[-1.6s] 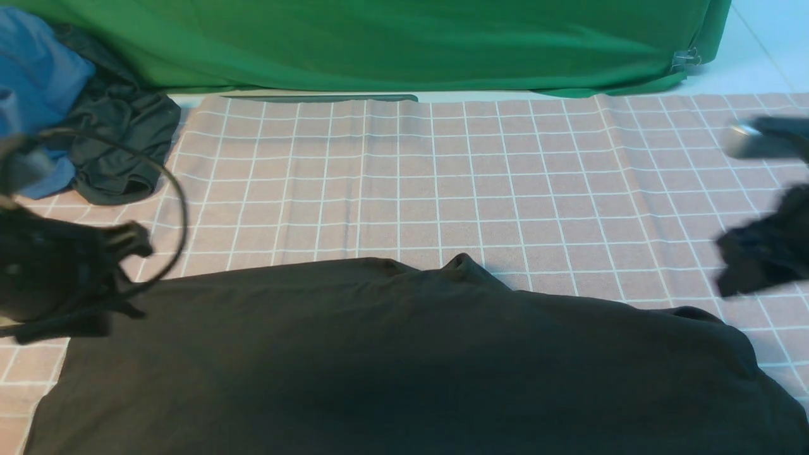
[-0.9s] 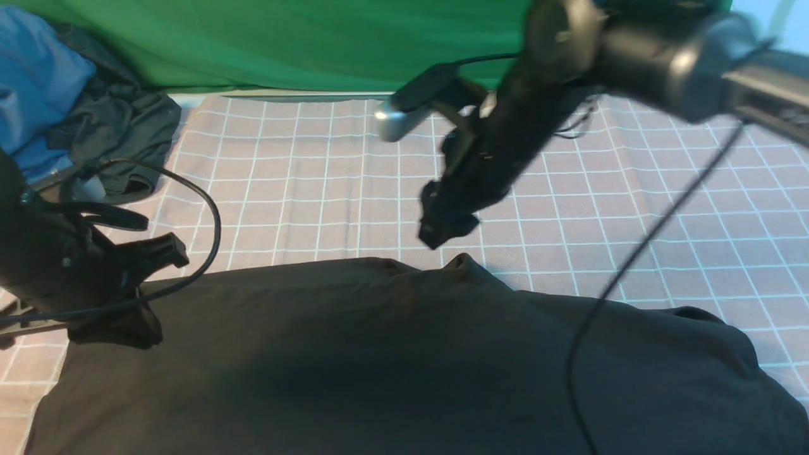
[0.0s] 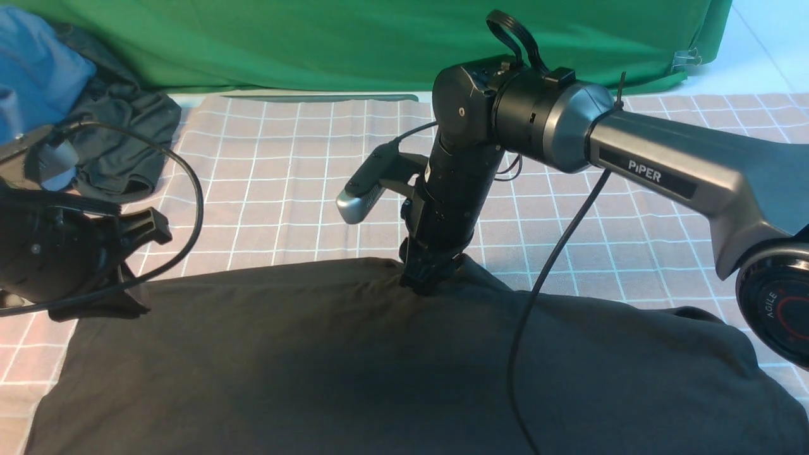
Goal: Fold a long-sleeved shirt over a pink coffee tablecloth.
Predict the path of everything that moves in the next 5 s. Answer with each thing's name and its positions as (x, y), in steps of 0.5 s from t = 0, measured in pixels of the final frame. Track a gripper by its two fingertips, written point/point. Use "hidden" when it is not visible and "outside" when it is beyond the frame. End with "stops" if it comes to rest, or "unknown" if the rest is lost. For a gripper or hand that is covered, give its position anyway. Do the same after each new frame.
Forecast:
dark long-sleeved shirt: (404, 369) (400, 365) (396, 361) (394, 359) (394, 359) (394, 359) (392, 358) (378, 355) (369, 355) stops
robot's left gripper: (137, 302)/(138, 302) (137, 296)/(139, 296) (125, 292)/(127, 292) (66, 294)/(68, 293) (75, 270)/(121, 252) (101, 289)/(121, 282) (90, 270)/(96, 268) (70, 255)/(75, 252) (51, 243)/(89, 222) (257, 248)/(293, 246) (255, 259)/(289, 266)
robot's right gripper: (414, 290)/(425, 271) (411, 251)/(413, 248) (401, 249)/(404, 245) (403, 225)/(427, 198) (412, 185)/(428, 168) stops

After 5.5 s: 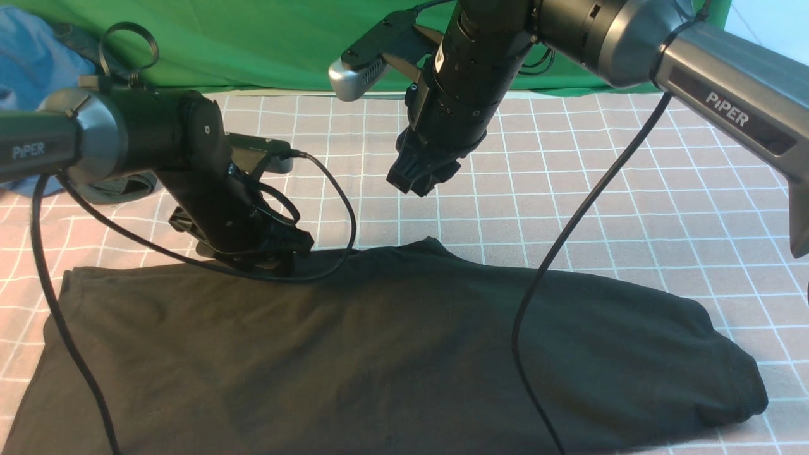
dark long-sleeved shirt: (369, 355) (369, 355) (367, 353) (365, 351) (364, 350) (364, 350) (358, 349) stops
robot's left gripper: (254, 267)/(288, 276) (265, 273)/(267, 274) (252, 230)/(254, 231) (229, 214)/(246, 220) (56, 281)/(98, 273) (48, 263)/(91, 252) (74, 281)/(79, 279) (46, 244)/(49, 244) (23, 223)/(53, 216) (208, 226)/(209, 225) (319, 369)/(321, 369)
robot's right gripper: (412, 186)/(428, 169) (412, 186)/(427, 169) (411, 185)/(426, 167) (411, 185)/(426, 168) (411, 187)/(427, 169) (411, 187)/(426, 169) (411, 187)/(426, 169) (410, 186)/(425, 168) (468, 131)/(486, 114) (689, 235)/(717, 226) (667, 347)/(733, 338)

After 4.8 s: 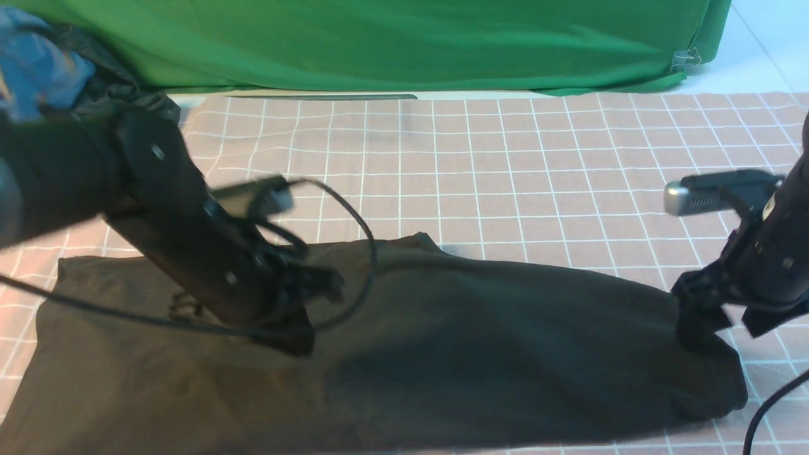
dark long-sleeved shirt: (354, 348) (354, 348) (390, 347) (427, 340) (359, 331) (301, 351) (288, 350) (282, 351) stops
robot's left gripper: (305, 343)/(306, 343) (317, 360)/(318, 359) (237, 315)/(239, 315) (152, 281)/(154, 281) (95, 287)/(97, 286) outside outside outside (143, 302)/(145, 301) (271, 362)/(272, 362) (196, 438)/(198, 438)
robot's right gripper: (685, 338)/(745, 328) (658, 372)/(712, 363) (703, 363)/(714, 360) (761, 274)/(775, 272) (507, 168)/(520, 166) (255, 268)/(270, 266) (170, 307)/(186, 306) (140, 302)/(179, 301) (375, 218)/(379, 215) (548, 233)/(551, 230) (528, 229)/(531, 227)

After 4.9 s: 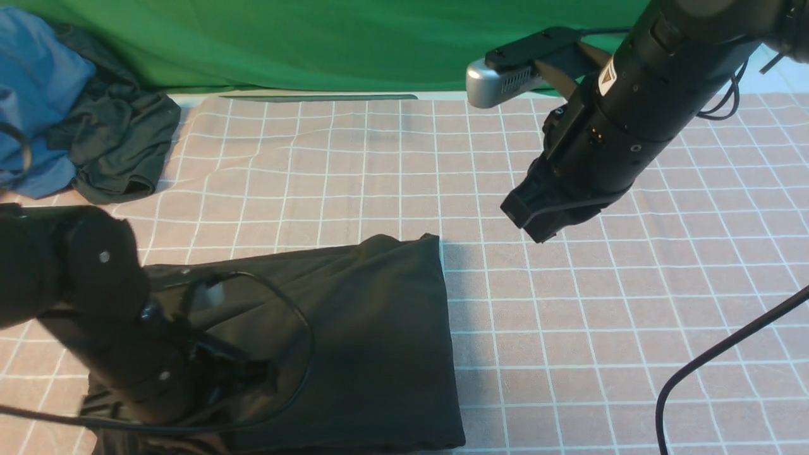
dark long-sleeved shirt: (281, 351) (284, 351) (284, 351) (284, 351) (274, 352) (274, 353) (274, 353) (274, 353) (274, 353) (274, 353) (300, 337)
robot's left gripper: (225, 445)/(227, 445) (100, 419)/(101, 419) (68, 412)/(100, 398) (81, 438)/(131, 417) (62, 414)/(68, 412) (15, 375)/(51, 366) (171, 328)/(172, 327) (123, 356)/(124, 355) (122, 311)/(124, 310) (112, 375)/(113, 374) (109, 373)/(111, 373)
robot's right gripper: (531, 228)/(535, 226) (523, 229)/(526, 227) (513, 217)/(516, 215) (504, 212)/(507, 210) (503, 212)/(506, 210) (503, 212)/(506, 210) (492, 212)/(495, 211) (493, 216)/(496, 214) (461, 247)/(486, 234) (406, 260)/(449, 243) (415, 264)/(421, 262)

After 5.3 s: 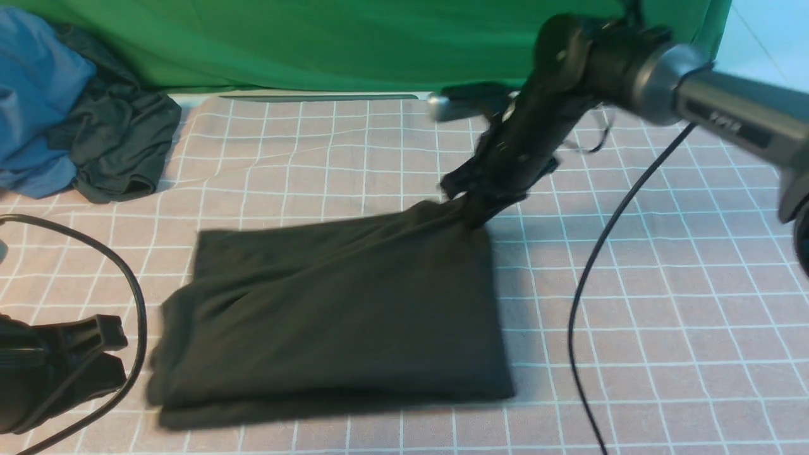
dark long-sleeved shirt: (339, 315) (407, 278) stops
robot's left gripper: (110, 375)/(111, 374) (109, 371)/(110, 371) (107, 362)/(108, 361) (123, 349)/(124, 348) (113, 317)/(115, 317) (29, 345)/(31, 345) (29, 345)/(31, 345) outside (65, 392)/(67, 392) stops
robot's right gripper: (465, 219)/(471, 218) (537, 190)/(555, 185) (677, 11)/(682, 9) outside outside outside outside outside outside outside outside

